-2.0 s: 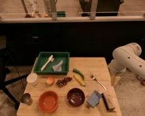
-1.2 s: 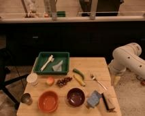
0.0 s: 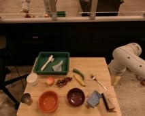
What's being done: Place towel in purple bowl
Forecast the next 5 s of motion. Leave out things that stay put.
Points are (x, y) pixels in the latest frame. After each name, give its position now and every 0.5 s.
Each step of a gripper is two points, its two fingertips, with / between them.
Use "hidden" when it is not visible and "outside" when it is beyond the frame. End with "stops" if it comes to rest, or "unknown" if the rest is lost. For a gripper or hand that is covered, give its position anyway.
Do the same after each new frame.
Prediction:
robot's right gripper: (112, 85)/(108, 68) (112, 81)/(102, 66) (112, 79)/(98, 67) (112, 78)/(97, 67) (110, 78)/(95, 67) (105, 77)/(91, 67) (98, 76)/(85, 68) (96, 76)/(82, 68) (95, 76)/(82, 68) (89, 74)/(76, 66) (84, 72)/(71, 64)

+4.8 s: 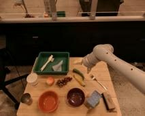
robot's right gripper: (86, 73)/(74, 65) (81, 70)/(68, 63) (76, 68)/(63, 62) (72, 67)/(60, 60) (69, 68)/(59, 59) (68, 68)/(58, 60) (68, 68)/(57, 60) (66, 66)/(56, 58) (64, 66)/(54, 58) (64, 67)/(53, 59) (64, 67)/(54, 60)

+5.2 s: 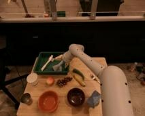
small grey towel: (58, 67) (60, 66) (60, 66) (60, 66) (60, 66) (60, 66) (59, 67) (61, 67) (59, 66) (57, 64) (56, 63)
robot's right gripper: (65, 67)/(54, 60) (65, 67)/(55, 60) (66, 67)/(55, 60) (66, 66)/(56, 60) (66, 67)/(55, 61) (64, 67)/(53, 61) (63, 67)/(57, 64) (62, 66)/(61, 65) (60, 63)/(59, 63) (57, 61)/(56, 60) (57, 60)/(56, 60)

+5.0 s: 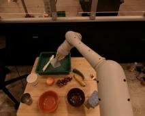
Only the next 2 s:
small grey towel: (56, 63) (60, 66) (61, 69) (62, 72) (63, 74)
robot's right gripper: (57, 60)/(56, 60) (61, 63)/(61, 63) (65, 67)/(64, 67) (65, 71)/(64, 70) (64, 71)/(64, 70)

